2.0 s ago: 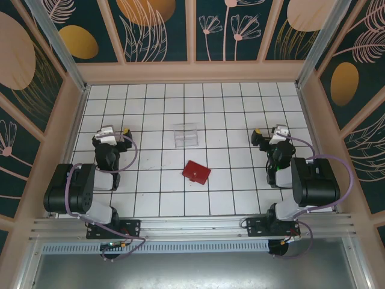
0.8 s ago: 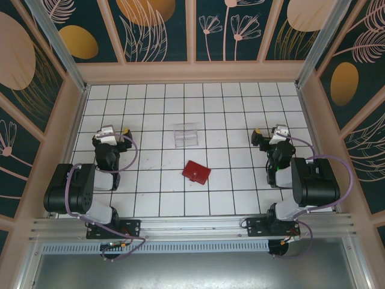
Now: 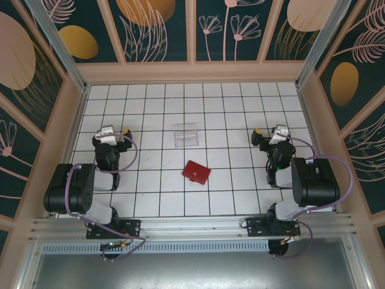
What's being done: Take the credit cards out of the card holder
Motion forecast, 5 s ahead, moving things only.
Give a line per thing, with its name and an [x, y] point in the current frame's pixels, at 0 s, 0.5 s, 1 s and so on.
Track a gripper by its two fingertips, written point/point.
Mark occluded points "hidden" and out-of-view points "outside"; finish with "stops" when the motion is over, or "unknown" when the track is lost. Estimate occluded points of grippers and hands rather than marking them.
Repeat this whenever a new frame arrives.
clear acrylic stand: [186, 135] [186, 135] [186, 135] [186, 135] [186, 135] [186, 135] [186, 135] [189, 136] [192, 136] stops
robot's left gripper: [106, 131]/[127, 128] [106, 129]/[126, 126] [101, 120]/[122, 114] [131, 120]/[148, 114] [153, 124]/[168, 119] [165, 124]/[180, 120] [169, 130]/[183, 127] [173, 132]/[184, 130] [182, 133]/[191, 131] [186, 133]/[195, 132] [178, 134]/[188, 132]
robot's right gripper: [260, 129]/[281, 130] [260, 125]/[281, 126] [251, 115]/[273, 114] [225, 113]/[245, 110] [216, 118]/[235, 117] [211, 121]/[228, 120] [207, 123]/[223, 123] [203, 129]/[218, 130] [198, 131]/[208, 132] [199, 132]/[208, 133] [200, 138]/[211, 136]

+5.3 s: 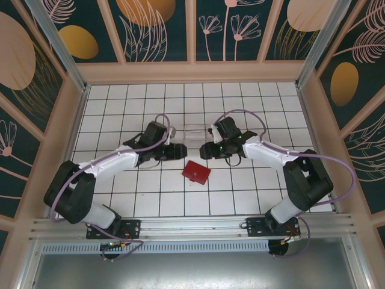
robot's left gripper: [179, 154]/[188, 153] [186, 176]/[195, 174] [185, 176]/[194, 173] [191, 171]/[199, 170] [192, 169]/[200, 169] [195, 157]/[200, 163] [195, 164]/[197, 172] [197, 171]/[198, 181] [198, 169]/[198, 180] [199, 171]/[199, 181] [199, 175]/[199, 180]
robot's right gripper: [202, 153]/[212, 151] [199, 159]/[208, 157] [199, 167]/[206, 166] [201, 179]/[208, 179] [206, 170]/[214, 171] [205, 173]/[213, 174] [203, 172]/[210, 173] [204, 172]/[208, 173] stops

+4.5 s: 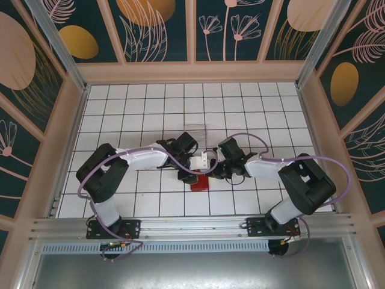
robot's left gripper: [199, 171]/[199, 181] [199, 175]/[199, 180] [199, 172]/[200, 176] [200, 169]/[201, 172] [201, 166]/[203, 175] [202, 169]/[203, 180] [203, 173]/[203, 181] [203, 173]/[203, 180] [203, 174]/[203, 181] [203, 175]/[204, 183] [203, 178]/[204, 180]

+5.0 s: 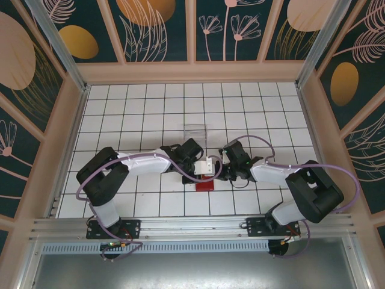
robot's left gripper: [203, 178]/[204, 180] [201, 177]/[201, 177] [195, 173]/[196, 175] [189, 155]/[195, 159] [196, 165]/[207, 166] [196, 175]/[208, 176] [197, 176]/[202, 176] [192, 179]/[192, 179] [190, 181]/[190, 181] stops
robot's right gripper: [211, 173]/[211, 173] [210, 172]/[210, 172] [213, 172]/[213, 172] [214, 171]/[218, 172] [220, 166]/[227, 167] [224, 166]/[231, 168] [224, 167]/[230, 169] [209, 169]/[219, 170] [193, 176]/[212, 173] [196, 178]/[216, 174] [198, 173]/[219, 170]

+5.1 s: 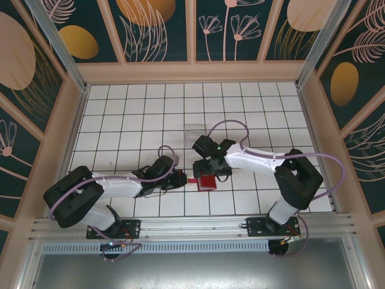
red card holder: [206, 179] [205, 179] [209, 178] [208, 177] [212, 176] [199, 171] [191, 169] [190, 170] [188, 170] stops
robot's left gripper: [189, 181]/[189, 180] [188, 179]/[188, 179] [185, 176]/[185, 176] [186, 170]/[186, 170] [199, 160]/[199, 160] [194, 161]/[195, 161] [194, 160]/[194, 160] [185, 161]/[185, 161] [167, 170]/[167, 170] [159, 167]/[169, 164] [168, 163]/[173, 160]
robot's right gripper: [199, 173]/[220, 169] [210, 171]/[227, 170] [218, 174]/[229, 174] [219, 176]/[230, 176] [219, 176]/[229, 176] [219, 175]/[230, 176] [219, 175]/[229, 176] [204, 169]/[211, 170] [184, 168]/[188, 168] [178, 170]/[184, 170] [178, 170]/[183, 170]

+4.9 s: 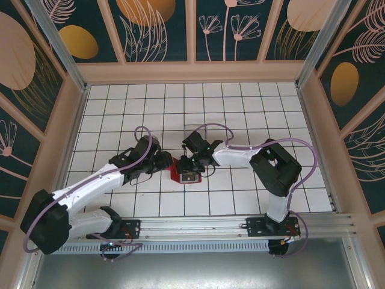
red card holder: [186, 170] [187, 172] [189, 174] [195, 178] [197, 179] [197, 179] [197, 179] [197, 179] [196, 180] [193, 180] [192, 180]
robot's left gripper: [166, 162]/[173, 159] [172, 165]/[174, 164] [177, 167]/[178, 167] [184, 173]/[184, 173] [182, 175]/[185, 173] [174, 176]/[180, 174] [173, 166]/[180, 165] [186, 152]/[191, 151] [191, 171]/[193, 170] [193, 177]/[195, 176] [193, 178]/[196, 176]
robot's right gripper: [178, 170]/[183, 170] [178, 170]/[183, 170] [183, 165]/[190, 165] [204, 168]/[216, 169] [207, 175]/[216, 176] [207, 175]/[216, 176] [207, 175]/[216, 176] [207, 175]/[216, 176] [207, 175]/[215, 176] [204, 174]/[211, 175] [204, 174]/[210, 174]

